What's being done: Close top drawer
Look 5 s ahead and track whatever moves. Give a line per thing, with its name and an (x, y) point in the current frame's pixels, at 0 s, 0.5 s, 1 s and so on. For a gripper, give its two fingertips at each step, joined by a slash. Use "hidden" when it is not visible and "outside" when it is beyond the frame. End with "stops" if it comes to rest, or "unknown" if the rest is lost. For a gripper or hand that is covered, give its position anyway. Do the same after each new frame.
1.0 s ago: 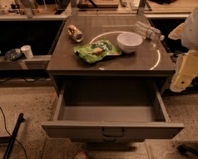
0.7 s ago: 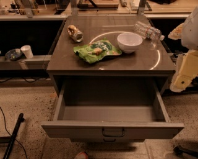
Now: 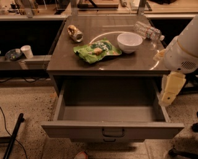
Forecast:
gray drawer with black handle: (111, 109) (111, 109) (111, 109) (111, 109) (111, 109) (111, 108) (111, 106) (111, 98) stops
white gripper with yellow fingers: (154, 59)/(161, 105) (145, 97)/(151, 121) (147, 120)/(148, 125) (143, 132)/(145, 137) (138, 136)/(140, 142) (135, 135)/(137, 146) (134, 128)/(138, 154) (136, 115)/(142, 158) (133, 117)/(137, 155) (130, 120)/(133, 141) (127, 124)/(128, 128)

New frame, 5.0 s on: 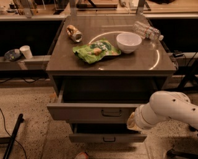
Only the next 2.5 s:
gray drawer with black handle: (110, 97) (110, 95) (110, 93) (110, 91) (110, 88) (110, 86)
white gripper with yellow fingers: (127, 124)/(128, 128) (126, 119)/(127, 124) (124, 116)/(125, 120) (123, 110)/(123, 119) (123, 101)/(125, 126) (123, 95)/(125, 131)

